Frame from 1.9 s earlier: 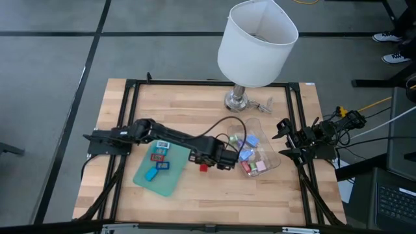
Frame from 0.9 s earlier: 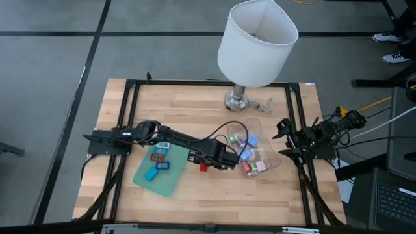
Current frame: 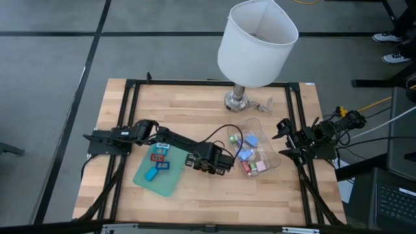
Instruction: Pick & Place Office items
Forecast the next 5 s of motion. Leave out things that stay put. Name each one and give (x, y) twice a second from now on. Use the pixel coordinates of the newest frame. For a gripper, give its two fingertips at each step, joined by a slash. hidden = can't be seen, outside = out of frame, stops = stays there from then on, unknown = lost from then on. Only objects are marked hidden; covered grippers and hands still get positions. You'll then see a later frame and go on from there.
bright red eraser: hidden (227, 144) (218, 151) (211, 158) (214, 169) (216, 169) (202, 158) (170, 157) (172, 159) stops
robot's left gripper: (202, 168)/(208, 170) (225, 148)/(231, 149) (223, 134)/(230, 137) (207, 162)/(213, 168) (192, 172)/(195, 182) (223, 165)/(220, 174) (199, 151)/(199, 157) (171, 161)/(172, 166) (164, 164)/(166, 167) (170, 163)/(170, 169) (181, 163)/(177, 177)

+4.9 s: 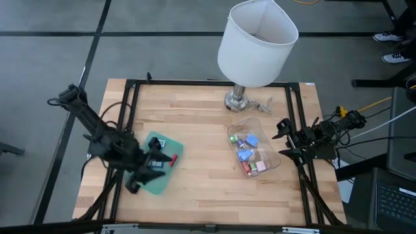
robot's left gripper: (172, 159)/(166, 172) (172, 146)/(170, 160) (173, 158)/(169, 171) (151, 163)/(141, 173) (157, 160)/(149, 170) (148, 148)/(141, 158) (138, 166)/(127, 173) (148, 159)/(139, 167) (148, 159)/(139, 167) (159, 140)/(153, 149) (162, 124)/(159, 133)
robot's right gripper: (280, 152)/(274, 138) (280, 152)/(274, 138) (280, 152)/(274, 138) (280, 152)/(274, 138) (280, 152)/(274, 138) (280, 152)/(274, 138) (279, 152)/(273, 139) (279, 152)/(273, 139) (279, 152)/(273, 139) (276, 148)/(271, 134) (273, 140)/(270, 126)

